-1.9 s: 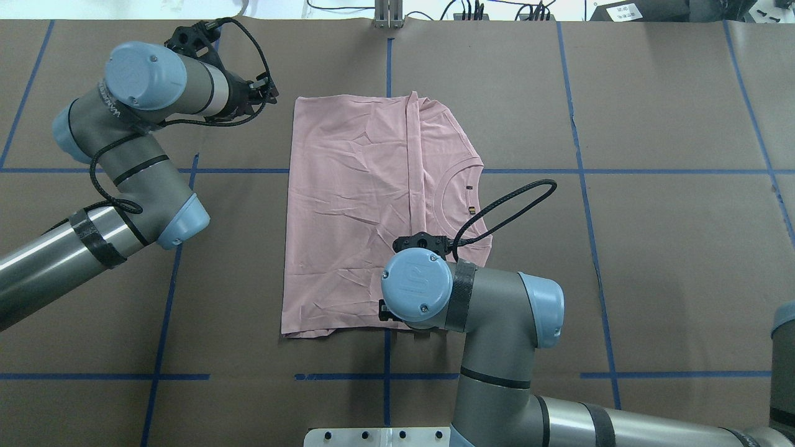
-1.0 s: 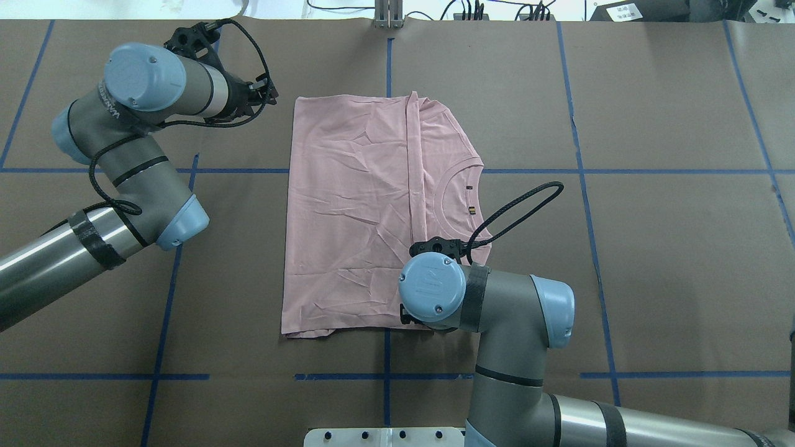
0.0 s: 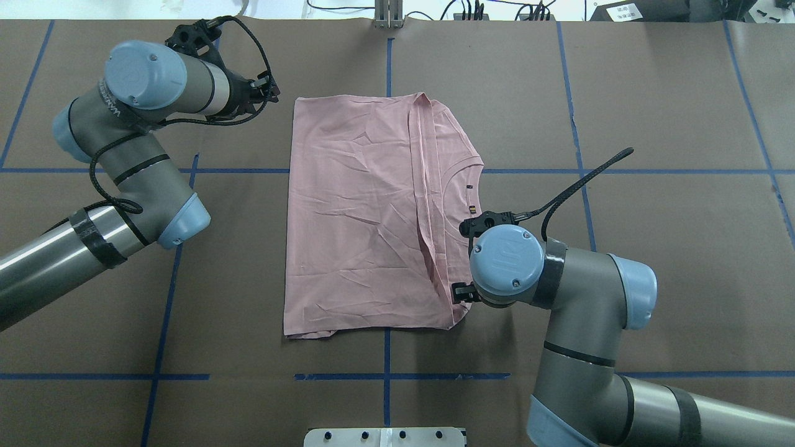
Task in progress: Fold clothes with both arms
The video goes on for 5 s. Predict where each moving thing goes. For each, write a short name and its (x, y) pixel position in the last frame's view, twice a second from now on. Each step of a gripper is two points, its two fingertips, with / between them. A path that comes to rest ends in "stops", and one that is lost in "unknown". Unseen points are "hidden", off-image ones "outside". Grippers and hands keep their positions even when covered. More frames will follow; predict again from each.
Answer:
robot's right gripper: (469, 295)/(517, 287) (428, 261)/(474, 255) (422, 256)/(467, 251) (444, 254)/(488, 247) (459, 246)/(504, 238) (432, 230)/(478, 234) (418, 245)/(451, 266) (427, 264)/(457, 288) (431, 275)/(462, 299) (433, 287)/(461, 309) (442, 296)/(451, 302)

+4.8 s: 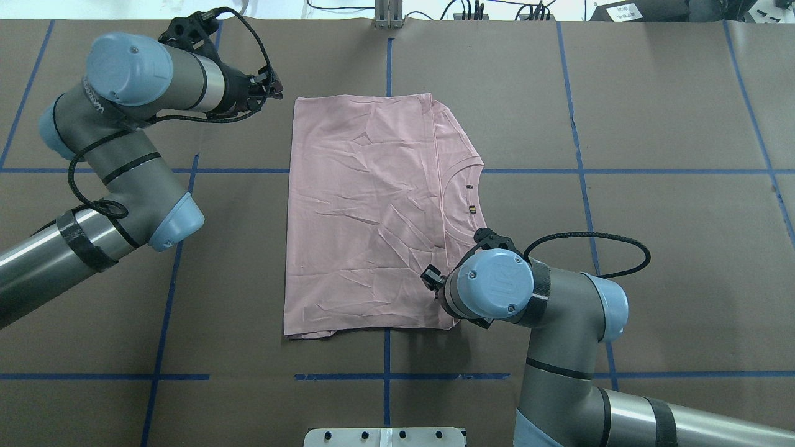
robot's left gripper: (258, 106)/(279, 95) (258, 106)/(279, 95) (258, 106)/(279, 95) (258, 106)/(279, 95) (258, 106)/(279, 95) (259, 106)/(280, 94) (269, 165)/(290, 149) (281, 265)/(303, 247) (282, 318)/(305, 299) (284, 334)/(306, 317) (287, 339)/(305, 326)
robot's right gripper: (439, 293)/(455, 305) (447, 298)/(447, 299) (442, 292)/(457, 303) (440, 289)/(467, 310) (446, 295)/(463, 308) (452, 299)/(453, 301) stops

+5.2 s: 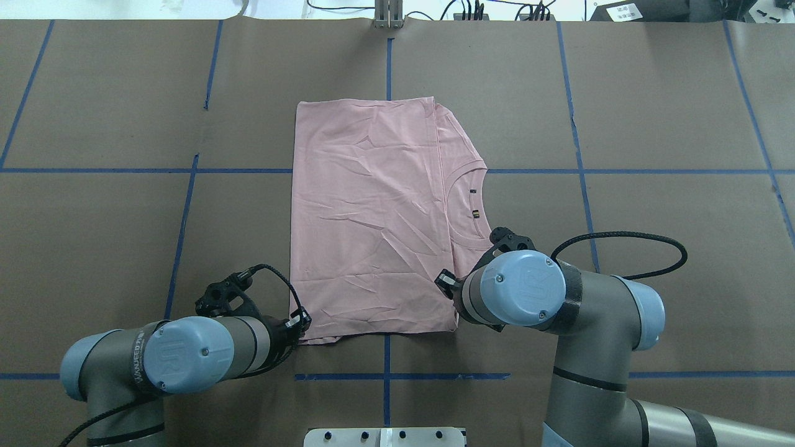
pink shirt: (384, 219) (384, 219) (390, 218) (397, 217) (402, 215) (396, 209) stops
robot's left gripper: (290, 339)/(304, 329) (303, 331)/(304, 331) (293, 331)/(294, 331) (298, 233)/(298, 233) (304, 180)/(304, 180) (312, 163)/(313, 163) (291, 132)/(308, 123) (246, 128)/(287, 113) (112, 93)/(157, 97) outside outside
robot's right gripper: (457, 301)/(459, 303) (457, 301)/(458, 303) (470, 328)/(472, 330) (474, 246)/(476, 248) (468, 196)/(469, 197) (456, 173)/(458, 175) (452, 119)/(466, 132) (491, 86)/(525, 110) (631, 71)/(673, 81) (770, 51)/outside outside

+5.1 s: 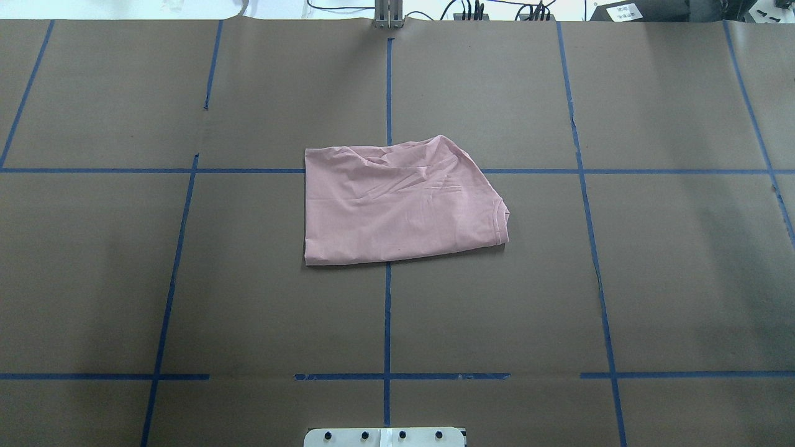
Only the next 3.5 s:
robot's right gripper: (794, 85)/outside outside outside outside outside outside stops

